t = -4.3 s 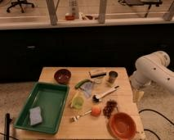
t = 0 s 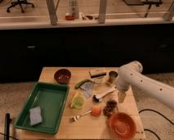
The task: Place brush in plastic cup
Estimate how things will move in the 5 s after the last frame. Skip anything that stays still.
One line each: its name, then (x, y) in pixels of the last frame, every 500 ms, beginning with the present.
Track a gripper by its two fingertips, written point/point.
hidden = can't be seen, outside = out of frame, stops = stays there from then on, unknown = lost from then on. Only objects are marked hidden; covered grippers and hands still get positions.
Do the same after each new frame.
robot's right gripper: (120, 103)/(114, 86) (120, 104)/(114, 88) (120, 105)/(114, 89) (120, 104)/(113, 88) (119, 102)/(108, 88) (117, 100)/(106, 89) (112, 97)/(108, 93) (111, 95)/(110, 95) (110, 94)/(110, 93) (110, 92)/(109, 91) (110, 91)/(109, 90)

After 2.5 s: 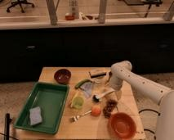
white dish brush with black bristles: (105, 95) (105, 95) (105, 95) (106, 94) (106, 93) (106, 93) (106, 92) (106, 93) (106, 95) (106, 97) (106, 98)
robot's right gripper: (117, 100)/(106, 89) (112, 97)/(108, 93) (111, 95)/(110, 95) (110, 94)/(110, 93) (110, 92)/(109, 91) (110, 91)/(109, 90) (112, 90)/(111, 89) (112, 90)/(112, 90) (114, 91)/(113, 91) (114, 93)/(113, 92) (114, 94)/(113, 94)

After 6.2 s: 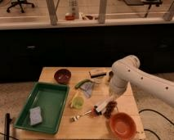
white dish brush with black bristles: (106, 103) (105, 105) (105, 106) (99, 107) (93, 108) (86, 108) (83, 108) (79, 108) (77, 106) (76, 105) (76, 104)
robot's right gripper: (113, 99)/(112, 98) (113, 102)/(112, 100) (114, 104)/(111, 101) (106, 102)/(105, 101) (100, 103)/(99, 102) (92, 103)/(91, 102) (87, 102)/(86, 102) (83, 102)/(82, 101) (80, 101)/(79, 101) (79, 99)/(78, 99) (80, 99)/(77, 99)

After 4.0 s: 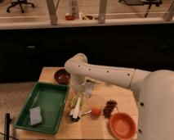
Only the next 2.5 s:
robot's right gripper: (80, 101)/(79, 101) (79, 99)/(78, 99) (80, 99)/(77, 99) (86, 99)/(72, 98) (88, 98)/(70, 97) (88, 98)/(70, 97)

